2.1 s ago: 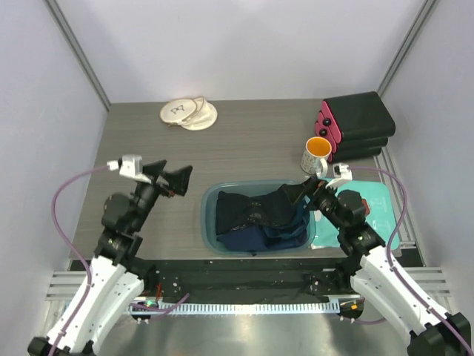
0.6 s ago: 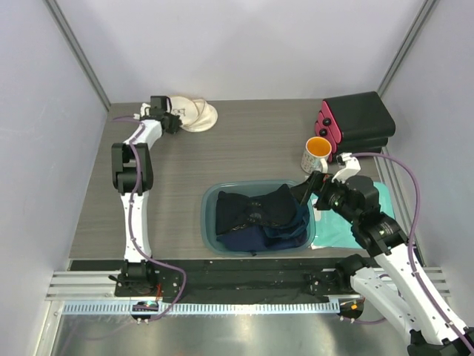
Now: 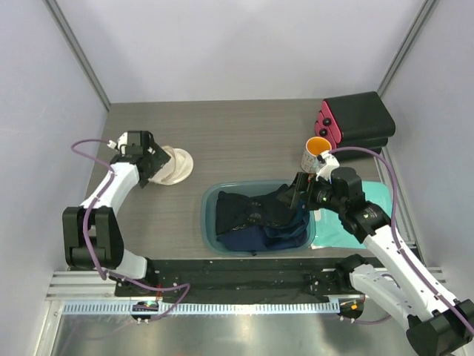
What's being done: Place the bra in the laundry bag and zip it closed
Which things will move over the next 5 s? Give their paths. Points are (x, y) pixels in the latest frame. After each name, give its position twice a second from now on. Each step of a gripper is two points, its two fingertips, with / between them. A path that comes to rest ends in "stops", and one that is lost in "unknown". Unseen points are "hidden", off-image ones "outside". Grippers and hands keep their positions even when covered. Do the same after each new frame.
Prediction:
cream mesh laundry bag: (165, 165) (165, 165) (165, 166) (165, 167) (156, 169) (162, 171) (147, 182) stops
robot's left gripper: (148, 179)/(165, 160) (144, 148)/(156, 132) (154, 151)/(159, 142) (153, 157)/(155, 153) (150, 140)/(150, 140) (142, 154)/(142, 154) (99, 188)/(109, 164) (196, 174)/(211, 168) (216, 195)/(233, 198) (220, 190)/(234, 195) (229, 192)/(229, 192)
robot's right gripper: (279, 196)/(298, 196) (279, 199)/(299, 197) (279, 200)/(299, 197) (279, 200)/(299, 197) (279, 200)/(298, 197) (277, 202)/(295, 200) (275, 202)/(294, 201) (261, 205)/(283, 201) (277, 199)/(298, 197) (275, 200)/(290, 198) (275, 202)/(290, 201)

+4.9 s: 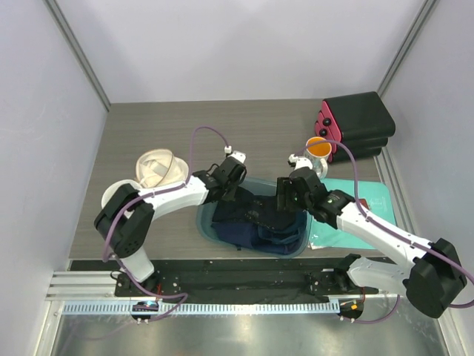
black bra: (254, 208) (254, 208) (254, 208) (254, 207) (260, 195) (249, 157) (238, 138) (249, 136) (253, 136) (252, 140) (258, 141)
robot's left gripper: (229, 192)/(229, 192) (228, 176)/(229, 177) (230, 188)/(231, 188) (229, 187)/(230, 188) (221, 181)/(228, 182) (212, 170)/(221, 171) (200, 170)/(212, 170) (216, 156)/(228, 155) (248, 133)/(250, 132) (249, 132)/(249, 132) (258, 141)/(259, 141)
robot's right gripper: (275, 201)/(290, 200) (277, 202)/(292, 201) (288, 196)/(299, 196) (288, 197)/(290, 196) (280, 173)/(280, 173) (256, 126)/(256, 126) (245, 106)/(245, 106) (263, 116)/(263, 116) (272, 115)/(273, 115) (271, 125)/(271, 125) (273, 119)/(273, 119)

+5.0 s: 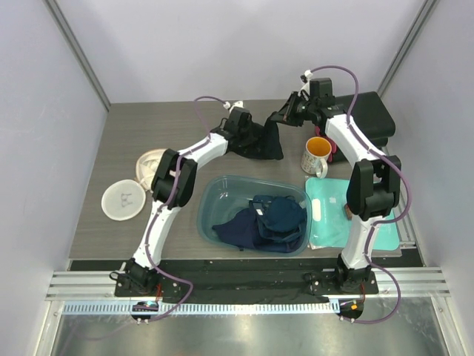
black bra: (258, 140) (261, 145) (259, 146) (261, 146) (256, 147) (253, 148) (250, 148) stops
robot's left gripper: (256, 139)/(256, 139) (264, 148)/(265, 147) (244, 141)/(256, 135) (233, 138)/(241, 133) (243, 146)/(243, 146) (241, 147)/(242, 146) (219, 151)/(231, 146) (229, 146)/(241, 138) (231, 149)/(242, 142) (232, 151)/(243, 143) (231, 153)/(243, 146)
robot's right gripper: (273, 119)/(274, 119) (270, 119)/(271, 120) (268, 116)/(268, 116) (268, 119)/(268, 119) (255, 121)/(255, 121) (244, 127)/(255, 131) (261, 131)/(270, 134) (257, 136)/(271, 141) (252, 142)/(265, 147) (245, 141)/(256, 147) (244, 143)/(256, 148)

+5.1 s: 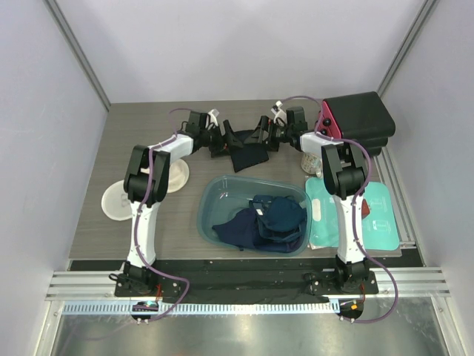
black bra: (248, 151) (247, 150) (249, 149) (251, 149) (251, 149) (250, 147) (248, 148) (199, 141) (148, 160) (129, 175) (137, 170)
robot's left gripper: (230, 154)/(243, 146) (227, 145)/(237, 138) (229, 148)/(239, 141) (237, 150)/(245, 143) (238, 151)/(247, 143) (244, 147)/(246, 145) (244, 146)/(244, 145) (209, 127)/(209, 126) (132, 156)/(132, 156) (124, 173)/(124, 173) (131, 169)/(132, 169)
robot's right gripper: (244, 143)/(256, 148) (248, 142)/(257, 148) (250, 141)/(258, 148) (251, 141)/(259, 147) (251, 140)/(259, 147) (251, 140)/(259, 147) (251, 141)/(262, 148) (244, 123)/(264, 126) (190, 142)/(204, 141) (167, 166)/(179, 163) (172, 159)/(173, 159)

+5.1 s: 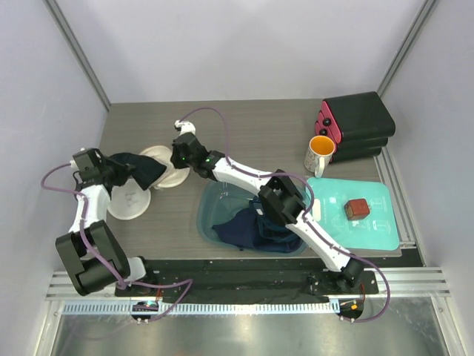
cream mesh laundry bag: (149, 182) (157, 184) (166, 184) stops
black bra: (139, 169) (147, 166) (154, 167) (151, 166) (149, 166) (155, 162) (175, 145) (177, 144) (157, 158) (158, 175) (158, 169)
robot's left gripper: (134, 167)/(134, 167) (150, 167)/(150, 166) (161, 168)/(161, 168) (146, 166)/(146, 166) (149, 168)/(149, 167) (147, 159)/(148, 159) (170, 142)/(170, 142) (179, 142)/(179, 142) (150, 158)/(150, 158) (155, 172)/(156, 172) (161, 172)/(161, 171)
robot's right gripper: (171, 160)/(172, 160) (163, 162)/(164, 162) (167, 166)/(169, 166) (182, 167)/(200, 160) (181, 153)/(191, 149) (177, 159)/(196, 150) (203, 135)/(219, 124) (200, 154)/(213, 144) (185, 143)/(204, 139) (177, 162)/(186, 159) (178, 156)/(183, 155)

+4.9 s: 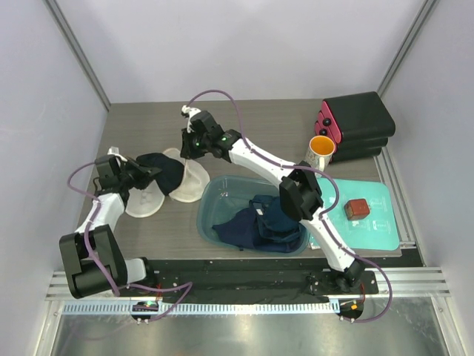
black bra: (161, 171) (150, 160) (172, 147) (192, 146) (200, 150) (202, 147) (210, 141) (212, 141) (211, 142) (209, 144) (186, 150)
robot's left gripper: (160, 170)/(160, 170) (146, 159)/(146, 159) (165, 142)/(165, 142) (186, 145)/(186, 145) (193, 150)/(193, 150) (189, 146)/(193, 146) (149, 167)/(153, 161) (155, 190)/(159, 186) (160, 187)/(163, 181) (162, 183)/(167, 177) (164, 178)/(164, 178)
robot's right gripper: (181, 156)/(182, 155) (176, 159)/(196, 152) (207, 133)/(221, 125) (204, 157)/(211, 152) (193, 155)/(197, 151) (195, 149)/(195, 149) (210, 140)/(211, 139) (211, 142)/(212, 142) (210, 144)/(212, 144) (209, 145)/(210, 145) (185, 151)/(187, 151)

